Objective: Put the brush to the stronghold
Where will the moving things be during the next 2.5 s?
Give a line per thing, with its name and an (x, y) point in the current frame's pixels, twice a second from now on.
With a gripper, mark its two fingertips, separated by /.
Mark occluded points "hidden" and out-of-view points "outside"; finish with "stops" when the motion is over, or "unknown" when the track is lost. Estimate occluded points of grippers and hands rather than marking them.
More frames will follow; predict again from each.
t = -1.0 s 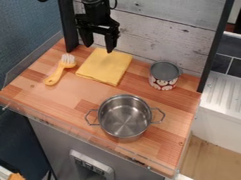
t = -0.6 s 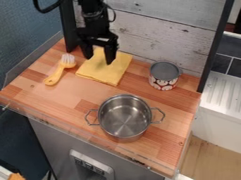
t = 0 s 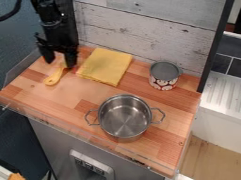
yellow brush with white bristles: (60, 70) (60, 69) (58, 68) (56, 58) (75, 61) (94, 64)
black robot gripper: (49, 63)/(70, 68) (48, 65)/(68, 70) (52, 69)/(67, 74) (51, 65)/(62, 68) (69, 65)/(81, 68) (86, 65)/(101, 68)

